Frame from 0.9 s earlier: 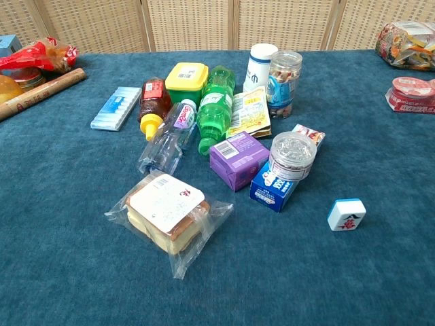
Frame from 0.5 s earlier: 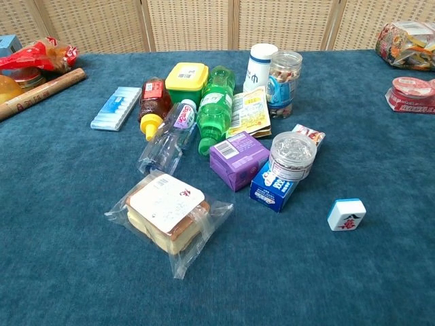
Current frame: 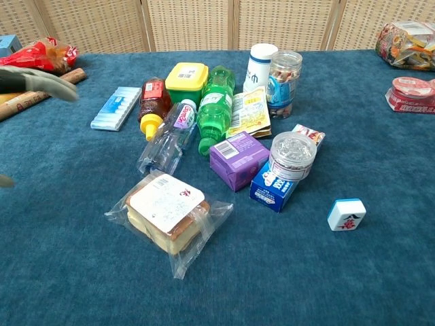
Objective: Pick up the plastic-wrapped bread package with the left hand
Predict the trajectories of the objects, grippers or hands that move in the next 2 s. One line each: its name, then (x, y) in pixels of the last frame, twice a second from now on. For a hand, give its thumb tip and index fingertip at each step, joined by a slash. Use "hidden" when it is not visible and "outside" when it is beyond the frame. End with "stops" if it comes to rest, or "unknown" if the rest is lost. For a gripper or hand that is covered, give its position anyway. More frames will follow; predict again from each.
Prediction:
plastic-wrapped bread package: (168, 215) (168, 215) (167, 215) (157, 176) (142, 117)
left robot hand: (12, 182)/(76, 97) (98, 227)/(173, 143) (138, 235)/(191, 172) (156, 201)/(191, 147) (145, 143)/(174, 83)

